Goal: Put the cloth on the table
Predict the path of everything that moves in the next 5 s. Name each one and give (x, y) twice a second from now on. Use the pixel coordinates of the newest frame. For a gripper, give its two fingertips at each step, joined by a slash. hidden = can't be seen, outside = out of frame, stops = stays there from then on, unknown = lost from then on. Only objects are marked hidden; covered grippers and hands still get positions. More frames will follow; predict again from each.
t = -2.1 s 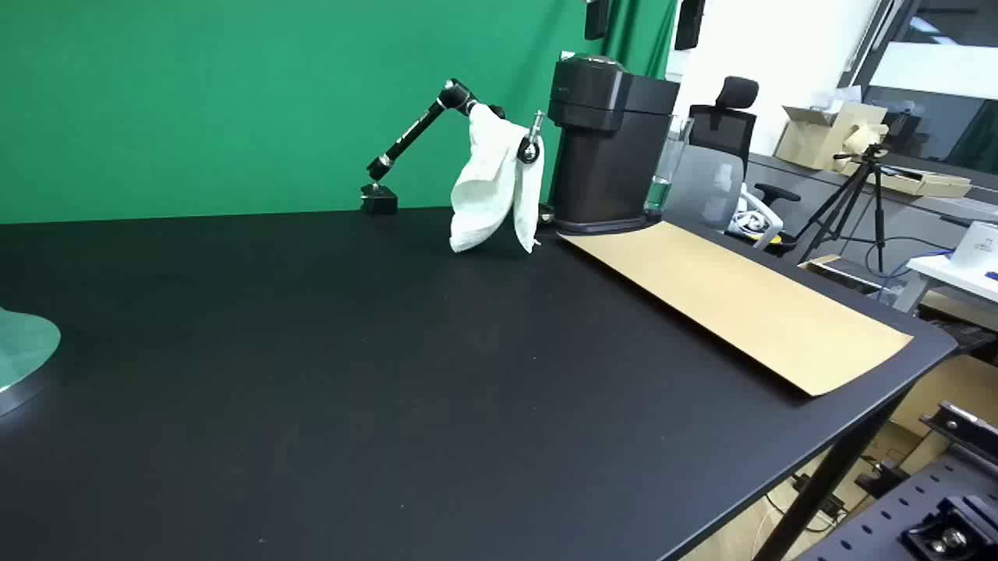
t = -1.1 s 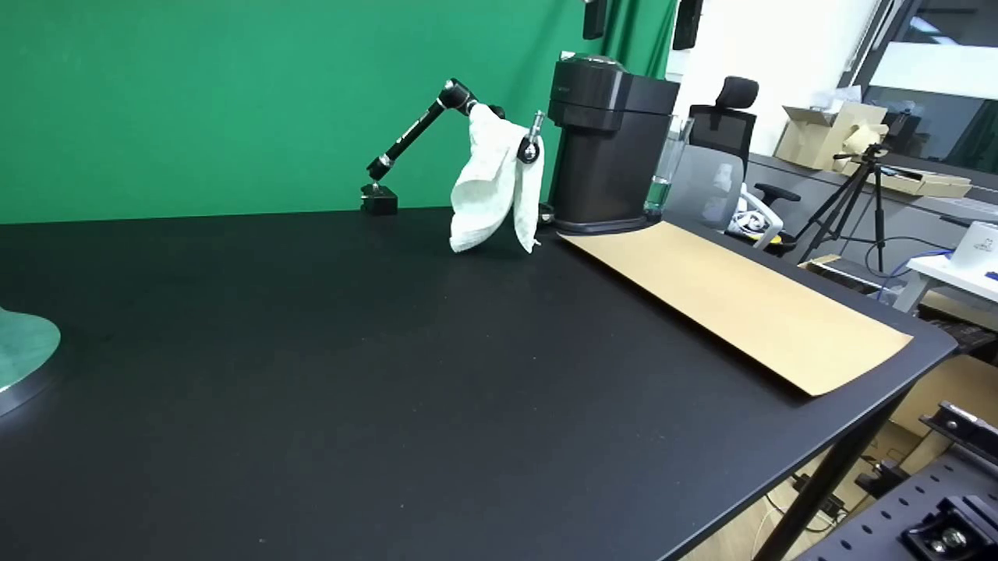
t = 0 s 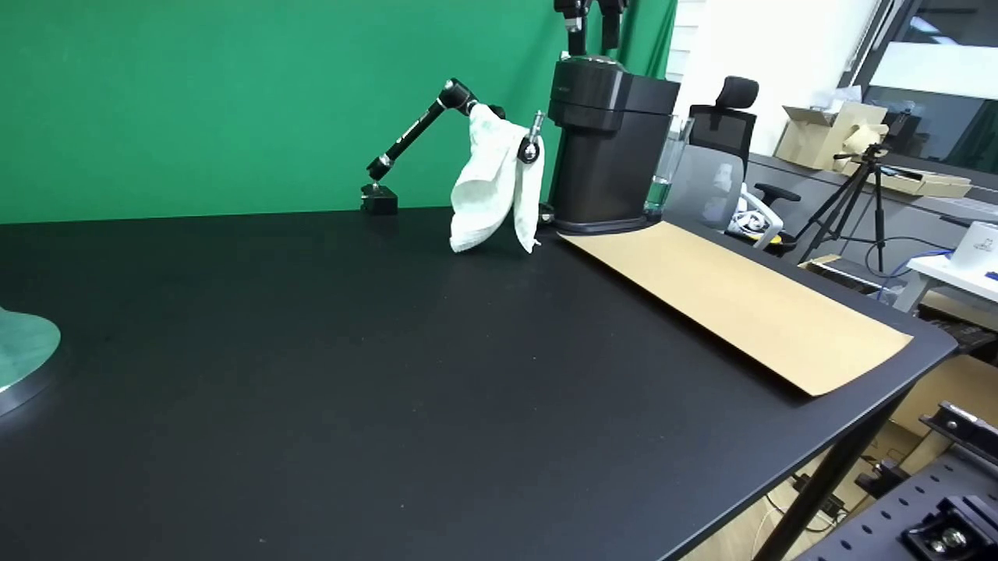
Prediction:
gripper: (607, 48)/(578, 55) (592, 59)/(560, 66) (549, 102)/(510, 109) (518, 116)/(482, 117) (505, 123)/(491, 123) (504, 124)/(504, 124) (490, 118)/(489, 118) (500, 110)/(480, 109) (540, 112)/(497, 109) (549, 128)/(512, 127) (535, 132)/(524, 132)

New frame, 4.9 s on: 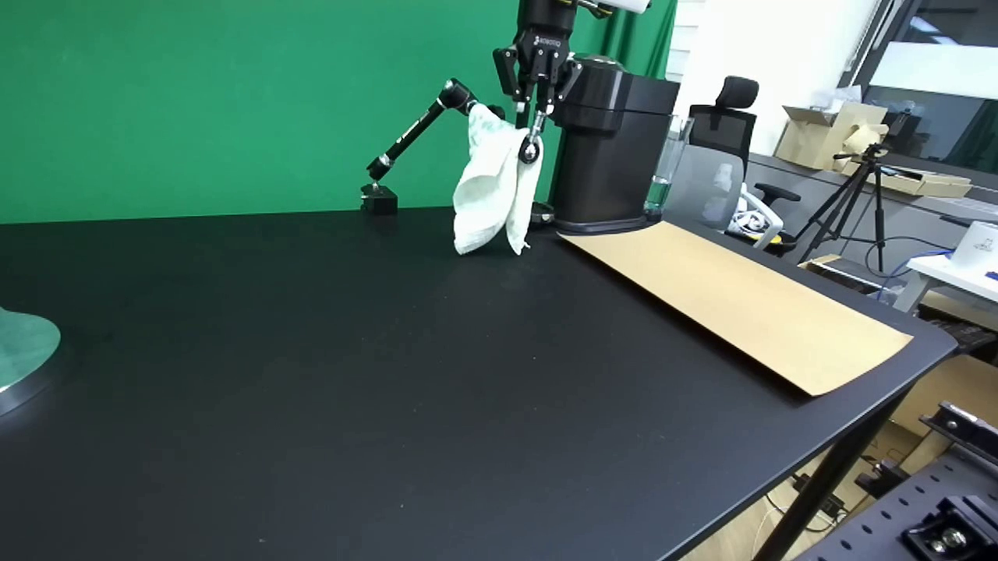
white cloth: (496, 182) (496, 182) (497, 182) (497, 182) (497, 182) (497, 180) (482, 178) (462, 177) (452, 198) (447, 232) (441, 264)
gripper: (537, 132)/(521, 131) (531, 135)/(529, 135) (543, 131)/(516, 129) (547, 125)/(498, 122) (535, 135)/(508, 134) (521, 132)/(518, 132) (516, 130)/(514, 130) (473, 121)/(472, 122) (460, 159)/(458, 160) (460, 197)/(458, 198) (460, 204)/(449, 212)

